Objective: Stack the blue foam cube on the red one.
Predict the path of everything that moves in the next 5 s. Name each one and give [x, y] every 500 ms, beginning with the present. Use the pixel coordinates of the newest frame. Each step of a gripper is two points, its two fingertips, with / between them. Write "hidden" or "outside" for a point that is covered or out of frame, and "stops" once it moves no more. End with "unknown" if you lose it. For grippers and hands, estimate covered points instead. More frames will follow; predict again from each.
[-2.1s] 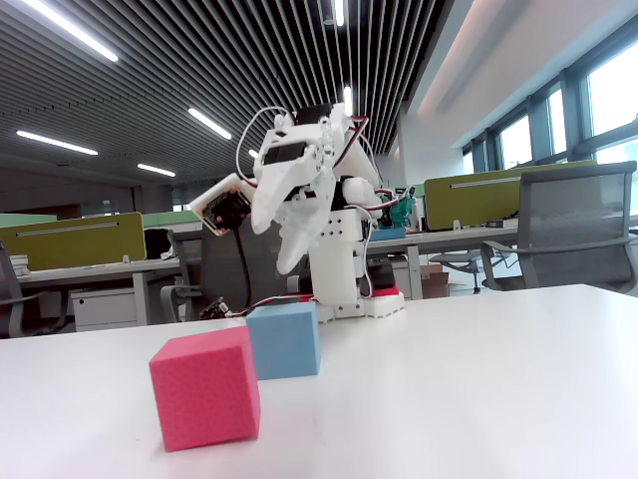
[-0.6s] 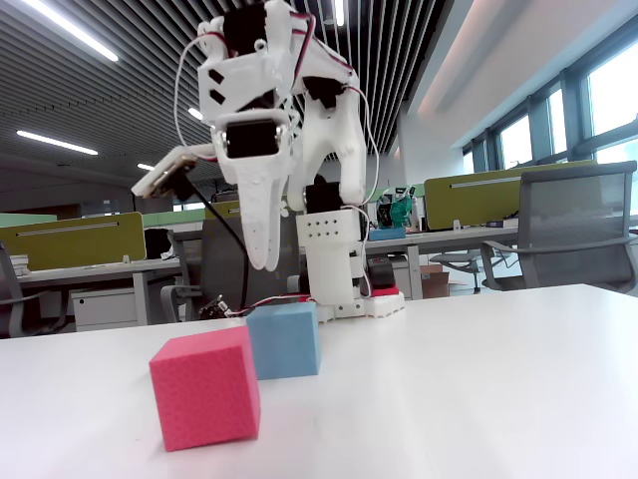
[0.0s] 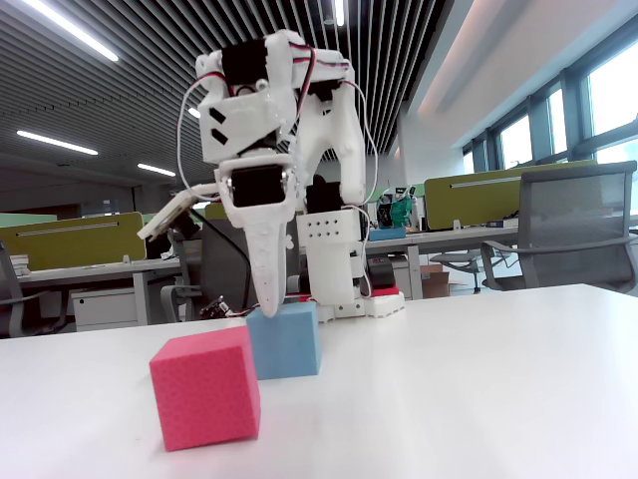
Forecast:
blue foam cube: [284, 340] [282, 341] [263, 276] [201, 207] [168, 221] [187, 287] [192, 302] stops
white robot gripper: [270, 314]/[278, 304] [263, 324]/[274, 314] [240, 251]/[257, 255] [171, 173]/[211, 189] [130, 186]/[182, 199] [146, 258]/[192, 258] [147, 218]/[191, 234] [141, 147]/[185, 186] [135, 76]/[179, 139] [175, 141]/[204, 196] [252, 219]/[264, 260]

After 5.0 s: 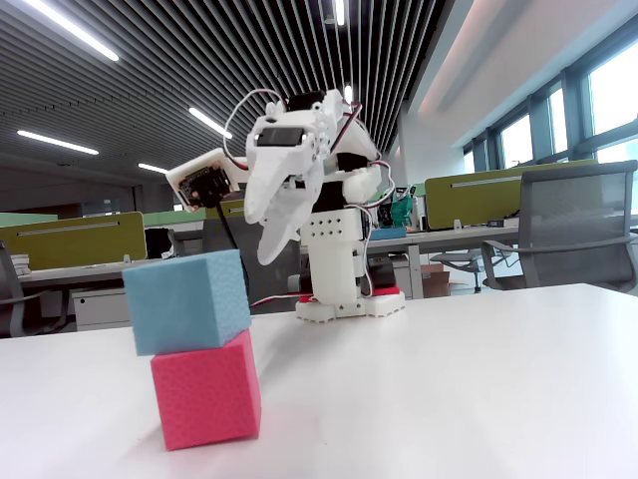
white robot gripper: [252, 219]/[264, 260] [253, 233]/[265, 275] [249, 230]/[261, 274] [247, 228]/[260, 274] stops

